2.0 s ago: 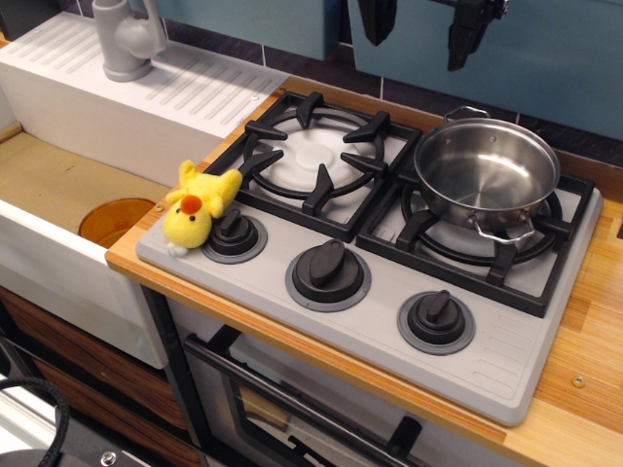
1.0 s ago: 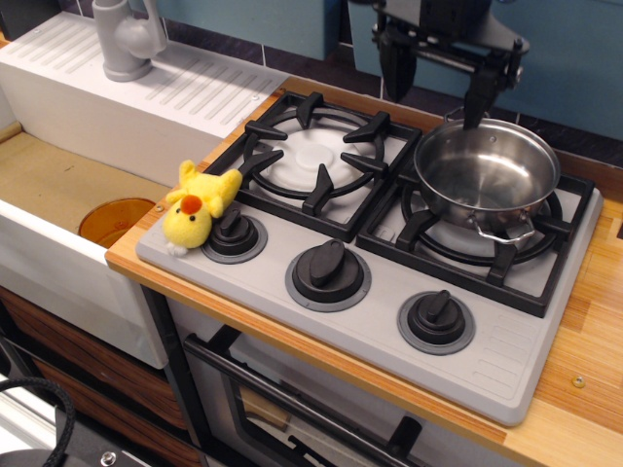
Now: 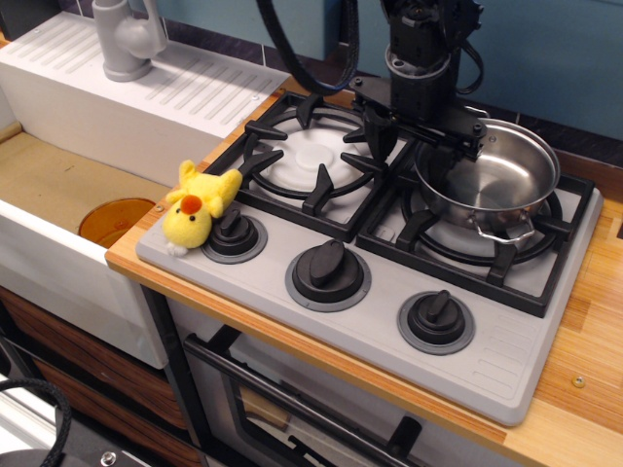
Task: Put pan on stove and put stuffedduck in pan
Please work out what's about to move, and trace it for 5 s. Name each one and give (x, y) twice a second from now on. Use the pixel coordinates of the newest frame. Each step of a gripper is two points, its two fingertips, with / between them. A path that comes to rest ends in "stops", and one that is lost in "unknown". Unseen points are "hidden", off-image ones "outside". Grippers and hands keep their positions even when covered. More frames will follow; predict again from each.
silver metal pan: (487, 175) (475, 169) (442, 132) (430, 79) (367, 53) (328, 59) (312, 91) (308, 109) stops
black robot gripper: (380, 163)/(434, 188) (398, 150)/(420, 161) (374, 109)/(388, 115) (359, 51)/(374, 57) (297, 26)/(311, 33) (262, 38)/(276, 45) (253, 73)/(268, 80) (243, 82)/(277, 98) (232, 64)/(287, 90) (232, 43)/(287, 69) (226, 45)/(279, 74)

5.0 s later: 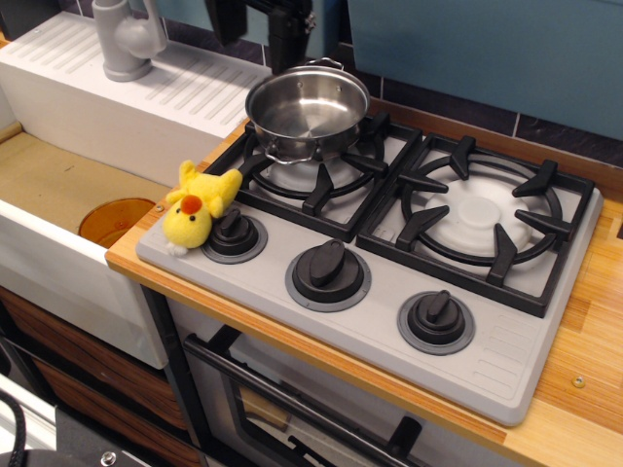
yellow stuffed duck: (200, 206) (200, 206) (200, 206) (200, 206) (200, 206) (188, 198) (182, 196) (158, 144) (165, 43) (233, 11) (289, 21)
black robot gripper: (226, 45)/(279, 74) (172, 72)/(230, 106) (106, 128)/(169, 165) (109, 169)/(174, 207) (130, 196)/(193, 233) (156, 204)/(201, 236) (161, 206)/(199, 234) (130, 152)/(164, 179) (132, 54)/(167, 77) (202, 20)/(235, 40) (255, 35)/(291, 53)

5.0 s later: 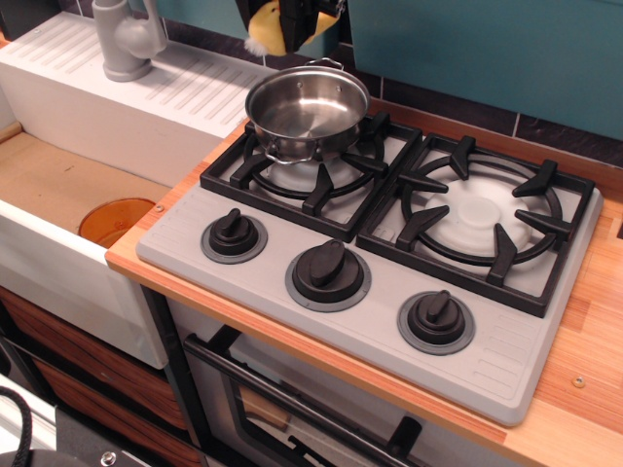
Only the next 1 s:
yellow stuffed duck: (289, 21) (285, 110) (288, 110)
black robot gripper: (255, 35)/(291, 53) (248, 33)/(311, 61) (253, 29)/(317, 56)

